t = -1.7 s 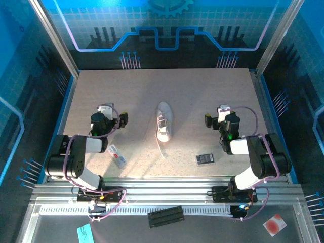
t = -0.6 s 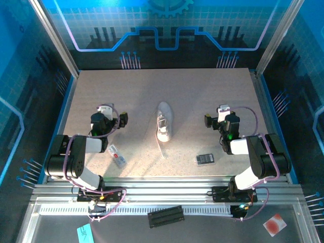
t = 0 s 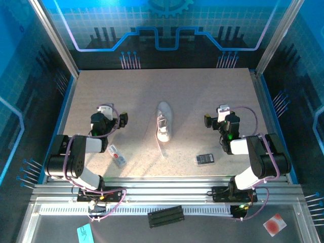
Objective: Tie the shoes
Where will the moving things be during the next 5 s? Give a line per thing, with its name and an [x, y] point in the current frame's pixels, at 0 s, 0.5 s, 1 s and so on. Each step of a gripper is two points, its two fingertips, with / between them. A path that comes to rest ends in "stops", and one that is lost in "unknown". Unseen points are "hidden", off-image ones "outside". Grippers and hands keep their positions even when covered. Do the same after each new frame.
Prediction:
robot's left gripper: [108, 111]/[124, 113] [106, 105]/[121, 105] [141, 111]/[149, 110] [147, 134]/[153, 133] [138, 137]/[145, 135] [124, 135]/[131, 132] [121, 138]/[129, 135] [125, 131]/[134, 129] [142, 115]/[150, 115] [140, 118]/[149, 118] [150, 104]/[157, 102]
robot's right gripper: [208, 114]/[225, 112] [210, 100]/[226, 99] [169, 109]/[178, 107] [162, 119]/[170, 115] [159, 121]/[167, 115] [159, 151]/[164, 148] [160, 154]/[164, 151] [159, 138]/[159, 138] [190, 103]/[190, 103] [206, 100]/[206, 100] [205, 104]/[213, 105]

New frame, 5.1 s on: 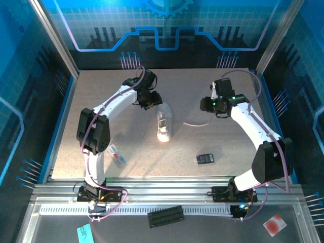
white sneaker with laces: [164, 121] [164, 121] [164, 121] [164, 121] [167, 121] [168, 124] [167, 127] [167, 130] stops
robot's left gripper: [153, 107]/[159, 104] [156, 117]/[161, 114] [157, 114]/[163, 111] [156, 113]/[163, 109] [164, 113]/[164, 113] [172, 116]/[172, 115] [163, 120]/[163, 120] [162, 121]/[162, 121] [158, 123]/[162, 121] [146, 121]/[153, 116] [153, 119]/[158, 114]
robot's right gripper: [203, 106]/[210, 107] [175, 118]/[183, 121] [176, 118]/[184, 123] [177, 120]/[186, 125] [191, 121]/[191, 121] [205, 118]/[207, 120] [189, 121]/[197, 126] [181, 124]/[191, 129] [174, 123]/[181, 127] [178, 121]/[178, 121] [180, 112]/[180, 112]

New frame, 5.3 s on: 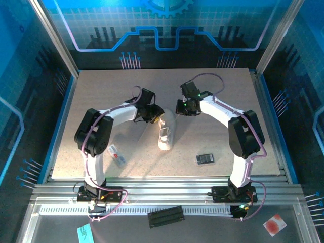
white sneaker with laces: [167, 130] [164, 125] [163, 123] [164, 125] [164, 127] [164, 127] [164, 127] [164, 127] [165, 126] [168, 124] [172, 127]
robot's left gripper: [158, 118]/[162, 115] [157, 113]/[157, 113] [157, 111]/[157, 111] [157, 116]/[161, 113] [155, 119]/[159, 115] [154, 117]/[158, 114] [156, 117]/[157, 116] [157, 118]/[157, 117] [157, 111]/[157, 111] [168, 109]/[168, 109] [172, 121]/[172, 121]
robot's right gripper: [180, 112]/[180, 112] [181, 108]/[181, 108] [181, 108]/[181, 108] [182, 108]/[182, 108] [180, 108]/[180, 108] [179, 109]/[179, 109] [179, 109]/[179, 109] [179, 109]/[179, 109] [179, 109]/[179, 109] [178, 106]/[178, 106] [175, 107]/[175, 107]

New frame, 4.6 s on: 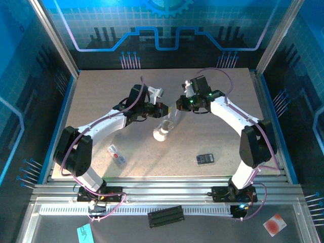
white sneaker with laces: [168, 123] [174, 128] [176, 131] [176, 131] [174, 129] [174, 127] stops
robot's left gripper: [170, 110]/[170, 110] [173, 122]/[173, 122] [173, 122]/[173, 122] [171, 120]/[171, 120] [160, 121]/[160, 121] [152, 123]/[155, 121] [137, 124]/[142, 119] [147, 123]/[151, 118] [147, 121]/[152, 116] [153, 128]/[158, 123] [161, 128]/[166, 122]
robot's right gripper: [177, 106]/[177, 106] [175, 107]/[175, 107] [171, 112]/[171, 112] [171, 115]/[171, 115] [182, 109]/[182, 109] [183, 101]/[183, 101] [179, 106]/[179, 106] [179, 106]/[179, 106] [180, 109]/[180, 109] [182, 112]/[182, 112] [183, 115]/[183, 115]

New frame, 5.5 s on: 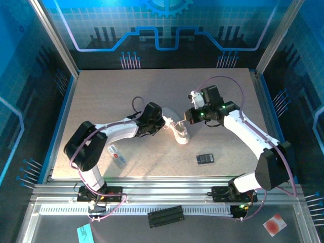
white sneaker with laces: [174, 125] [174, 125] [173, 130] [172, 134] [177, 136] [180, 138] [180, 136] [180, 133] [179, 131] [174, 131] [173, 134]
robot's left gripper: [162, 123]/[162, 123] [174, 112]/[174, 112] [185, 129]/[185, 129] [189, 131]/[189, 131] [198, 125]/[198, 125] [185, 110]/[185, 110] [177, 108]/[177, 108] [175, 115]/[175, 117] [180, 120]/[180, 120] [181, 119]/[181, 119] [183, 116]/[183, 116]
robot's right gripper: [186, 116]/[186, 116] [188, 115]/[188, 115] [189, 110]/[189, 110] [187, 109]/[187, 109] [186, 112]/[186, 112] [193, 100]/[193, 100] [195, 106]/[195, 106] [192, 113]/[192, 113] [189, 115]/[189, 115] [190, 112]/[190, 112] [188, 114]/[188, 114]

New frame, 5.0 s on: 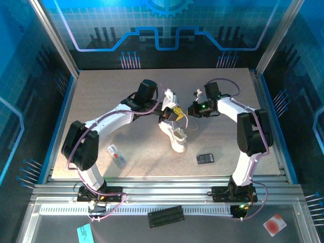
robot's left gripper: [183, 116]/[183, 116] [190, 118]/[190, 118] [186, 116]/[189, 123] [182, 120]/[185, 125] [183, 120]/[185, 125] [181, 125]/[183, 131] [181, 128]/[181, 128] [181, 127]/[181, 127] [179, 125]/[179, 125] [178, 126]/[178, 126] [177, 118]/[177, 118]
robot's right gripper: [188, 114]/[188, 114] [186, 109]/[186, 109] [186, 108]/[186, 108] [187, 110]/[187, 110] [186, 114]/[186, 114] [186, 113]/[186, 113] [185, 115]/[185, 115] [186, 119]/[186, 119] [184, 119]/[184, 119] [188, 116]/[188, 116] [178, 123]/[178, 123]

